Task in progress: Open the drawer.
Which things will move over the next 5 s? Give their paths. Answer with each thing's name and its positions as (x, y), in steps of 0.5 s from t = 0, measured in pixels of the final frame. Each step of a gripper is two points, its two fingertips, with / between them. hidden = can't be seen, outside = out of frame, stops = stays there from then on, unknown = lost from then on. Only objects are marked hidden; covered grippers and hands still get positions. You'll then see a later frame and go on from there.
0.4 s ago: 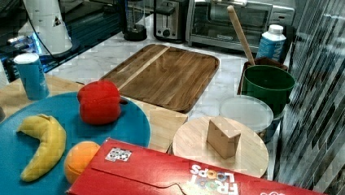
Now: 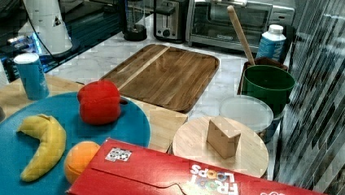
black robot gripper: outside outside (130, 31)/(158, 22) (121, 40)/(150, 30) (106, 55)/(135, 43) (111, 70)/(138, 56) (116, 85)/(142, 70) (120, 96)/(144, 80) (116, 95)/(142, 80) (112, 97)/(139, 82) (107, 99)/(136, 84)

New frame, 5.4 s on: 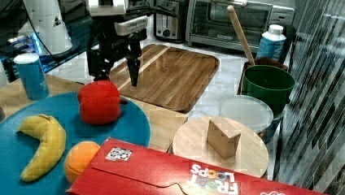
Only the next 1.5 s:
wooden drawer with black handle: (103, 117) (109, 111) (114, 105) (120, 99)
black robot gripper: (104, 101)/(134, 87) (116, 98)/(145, 85) (127, 95)/(155, 84) (138, 92)/(166, 83)

